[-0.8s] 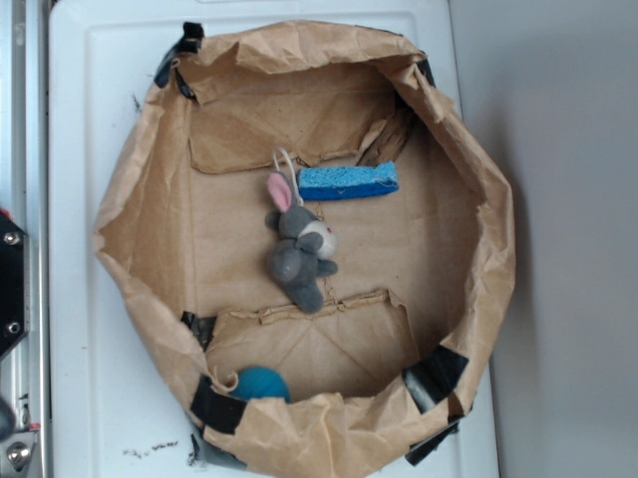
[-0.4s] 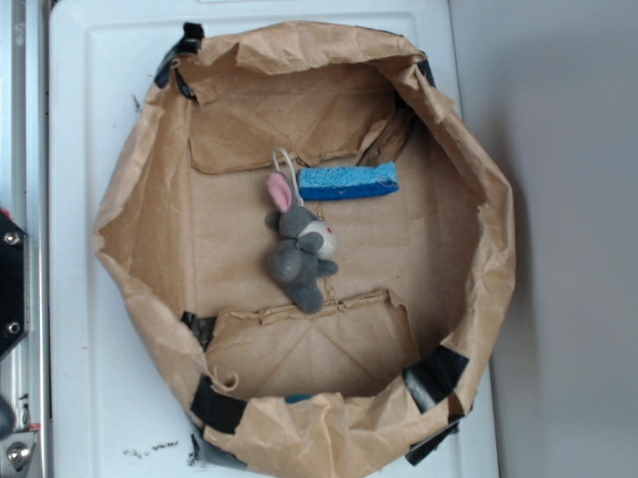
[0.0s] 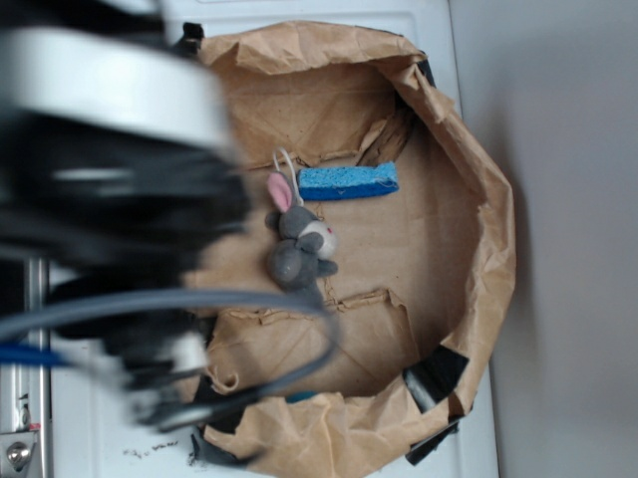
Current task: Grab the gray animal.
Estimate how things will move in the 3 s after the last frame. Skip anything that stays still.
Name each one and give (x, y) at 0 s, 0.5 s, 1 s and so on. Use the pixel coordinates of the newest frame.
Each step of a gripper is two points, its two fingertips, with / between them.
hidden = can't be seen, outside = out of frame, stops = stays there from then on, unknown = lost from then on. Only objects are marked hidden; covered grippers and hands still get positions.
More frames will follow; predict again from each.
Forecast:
teal ball: (302, 420) (316, 417) (308, 410) (310, 412) (316, 414) stops
black robot gripper: (90, 204)/(164, 354) (238, 171)/(308, 308) (252, 196)/(306, 311) (275, 207)/(320, 309) (315, 200)/(352, 284) (322, 206)/(348, 261) (321, 217)/(337, 251)

